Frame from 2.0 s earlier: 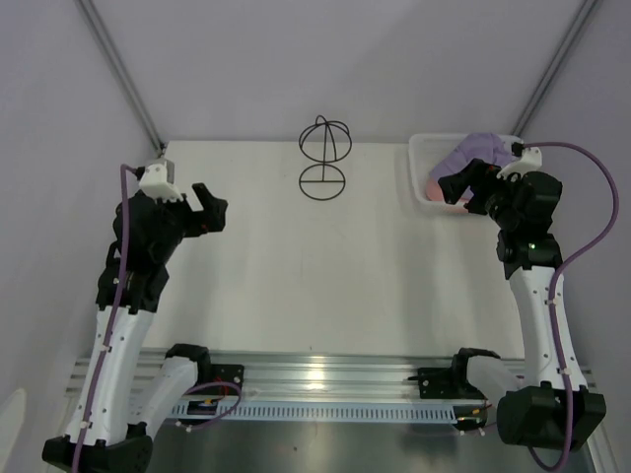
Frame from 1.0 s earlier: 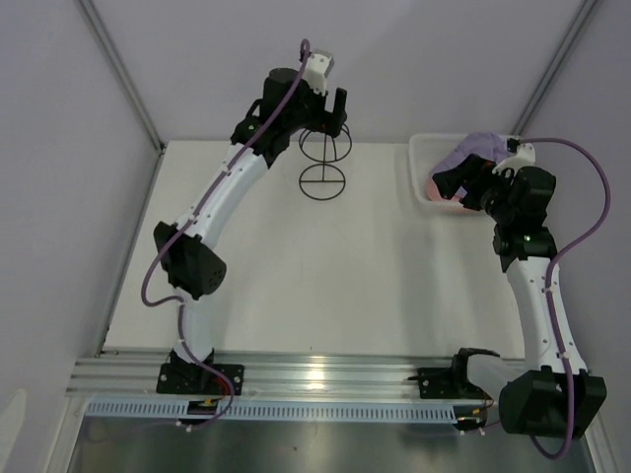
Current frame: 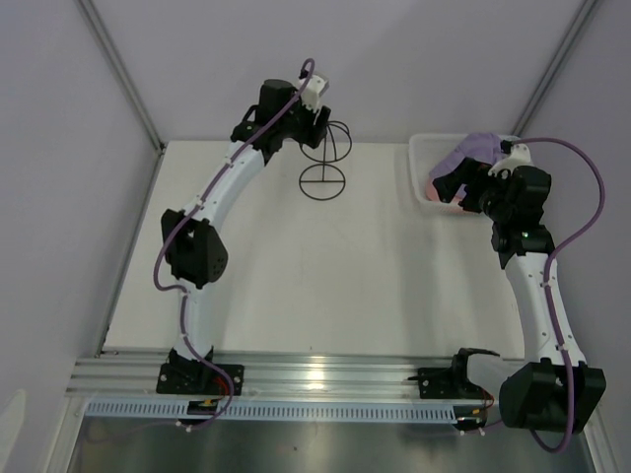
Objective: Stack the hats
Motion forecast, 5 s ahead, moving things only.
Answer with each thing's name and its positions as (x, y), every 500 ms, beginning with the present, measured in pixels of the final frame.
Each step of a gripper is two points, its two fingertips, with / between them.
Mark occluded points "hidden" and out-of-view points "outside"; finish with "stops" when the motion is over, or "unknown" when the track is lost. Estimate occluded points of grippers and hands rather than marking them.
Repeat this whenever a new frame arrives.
black wire hat stand: (324, 158) (325, 154) (310, 176) (311, 229) (313, 238) (315, 245) stops
robot's left gripper: (306, 121)/(326, 133) (314, 136)/(314, 136) (305, 157)/(305, 157) (304, 202)/(304, 202) (314, 214)/(314, 214) (311, 228)/(314, 230) (290, 225)/(317, 243) (245, 190)/(282, 198) (237, 204)/(275, 211) stops
robot's right gripper: (436, 180)/(465, 187) (435, 182)/(465, 188) (438, 184)/(467, 192) (441, 186)/(470, 196) (438, 195)/(466, 206) (437, 195)/(466, 207) (442, 185)/(471, 197) (483, 138)/(512, 155) (476, 172)/(489, 180) (479, 163)/(490, 169) (478, 172)/(486, 176)

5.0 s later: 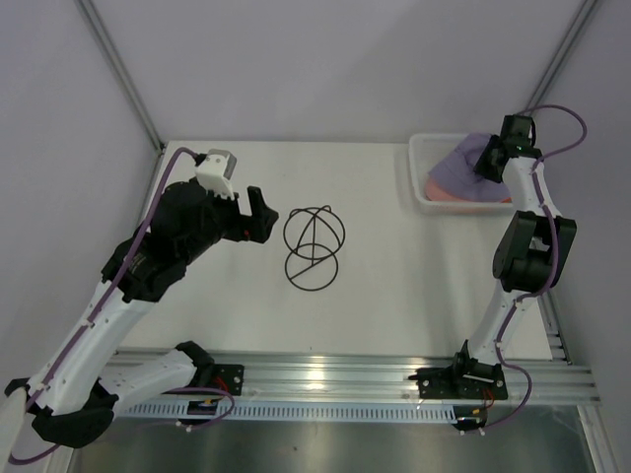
purple bucket hat: (475, 170) (475, 170) (489, 119) (412, 123) (328, 149) (306, 185) (313, 212) (318, 237) (321, 245) stops
robot's left gripper: (238, 206)/(275, 213) (236, 205)/(274, 212) (236, 208)/(272, 214) (229, 213)/(266, 217) (211, 224)/(248, 219) (186, 232)/(224, 224) (193, 235)/(231, 228) (199, 233)/(236, 226) (203, 231)/(239, 224) (213, 228)/(249, 221) (211, 220)/(246, 210)
robot's right gripper: (478, 172)/(486, 176) (480, 173)/(480, 173) (505, 117)/(505, 117) (446, 106)/(446, 106) (335, 126)/(335, 126) (312, 165)/(312, 165) (322, 204)/(322, 204) (338, 228)/(338, 228) (333, 243)/(359, 223) (444, 127)/(478, 136) (452, 160)/(473, 170)

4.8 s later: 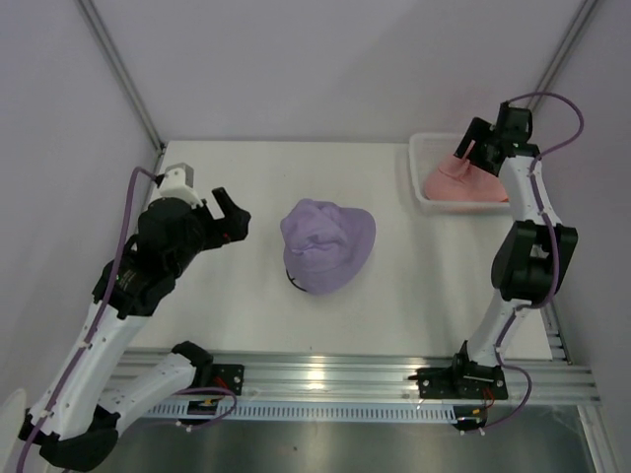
pink bucket hat: (472, 174) (472, 174) (472, 174) (472, 174) (472, 174) (470, 168) (458, 129) (408, 136) (341, 167) (322, 197) (319, 234)
robot's left gripper: (211, 222)/(247, 213) (210, 221)/(244, 211) (200, 215)/(236, 206) (203, 214)/(239, 205) (204, 214)/(239, 206) (203, 214)/(239, 206) (203, 214)/(239, 206) (197, 218)/(232, 211) (192, 225)/(227, 218) (189, 231)/(224, 223) (190, 233)/(226, 225)
robot's right gripper: (456, 154)/(480, 165) (453, 157)/(470, 163) (453, 166)/(470, 171) (460, 166)/(476, 171) (466, 164)/(476, 167) (466, 168)/(466, 168) (468, 126)/(468, 126) (424, 74)/(424, 74) (345, 127)/(345, 127) (314, 163)/(314, 163) (313, 208)/(313, 208)

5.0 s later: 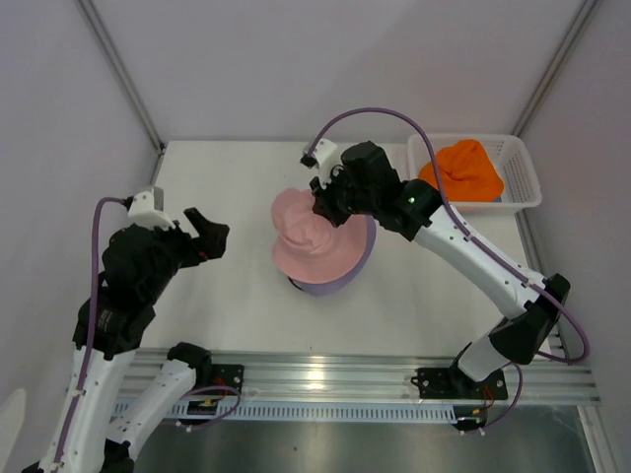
robot's left gripper: (190, 233)/(226, 225) (192, 235)/(227, 227) (215, 237)/(247, 230) (262, 275)/(273, 256) (271, 260)/(273, 246) (277, 252)/(277, 252) (276, 266)/(276, 266) (277, 267)/(277, 267) (279, 267)/(279, 267) (271, 279)/(282, 260) (233, 229)/(258, 213)
robot's right gripper: (314, 209)/(314, 209) (322, 203)/(322, 203) (319, 207)/(319, 207) (322, 208)/(322, 208) (323, 209)/(323, 209) (323, 209)/(323, 209) (326, 213)/(326, 213) (326, 216)/(326, 216) (325, 219)/(329, 216) (332, 179)/(360, 165) (451, 139)/(482, 148)

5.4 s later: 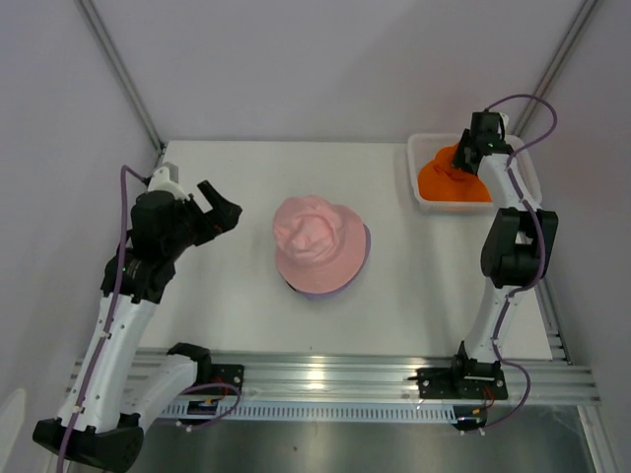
orange bucket hat: (461, 174) (467, 161) (474, 146) (478, 125) (401, 143) (325, 161) (309, 186) (308, 201) (305, 215) (297, 226) (301, 233)
robot's left gripper: (207, 222)/(238, 208) (208, 223)/(239, 208) (214, 222)/(244, 208) (231, 226)/(258, 214) (239, 217)/(260, 207) (234, 238)/(252, 223) (227, 241)/(242, 223) (231, 244)/(245, 225) (237, 242)/(246, 222) (242, 237)/(249, 221) (250, 255)/(253, 236)
robot's right gripper: (462, 166)/(480, 172) (478, 163)/(486, 166) (478, 163)/(478, 163) (497, 88)/(497, 88) (416, 80)/(416, 80) (324, 109)/(324, 109) (305, 151)/(305, 151) (297, 171)/(297, 171) (299, 167)/(299, 167) (290, 188)/(290, 188) (299, 197)/(299, 197)

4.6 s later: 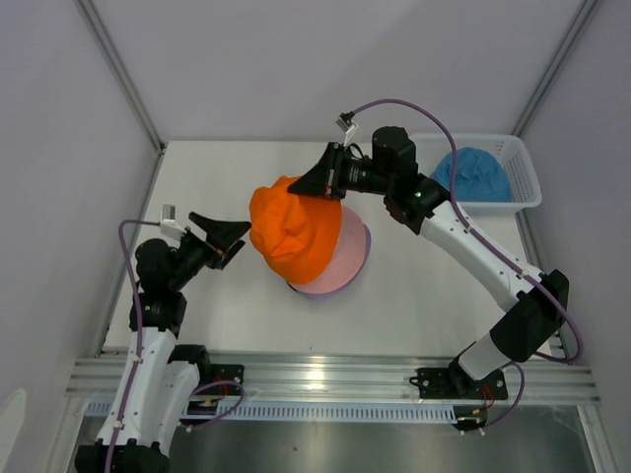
pink bucket hat: (318, 244) (318, 244) (322, 245) (327, 245) (330, 245) stops
orange bucket hat: (296, 229) (303, 235) (312, 238) (318, 238) (321, 237) (322, 237) (324, 239) (325, 240) (332, 234) stops
robot's left gripper: (243, 240)/(249, 223) (252, 254)/(253, 237) (257, 258)/(259, 240) (273, 257)/(275, 242) (281, 255)/(284, 241) (283, 254)/(285, 241) (287, 249)/(287, 248) (285, 252)/(285, 252) (282, 232)/(282, 232) (283, 245)/(283, 245) (286, 245)/(286, 245)
robot's right gripper: (289, 189)/(289, 189) (302, 198)/(302, 198) (313, 210)/(313, 210) (324, 210)/(324, 210) (324, 211)/(324, 211) (325, 211)/(325, 211) (325, 211)/(325, 211) (329, 212)/(329, 212) (345, 208)/(359, 208) (380, 211)/(393, 217) (376, 224)/(378, 226)

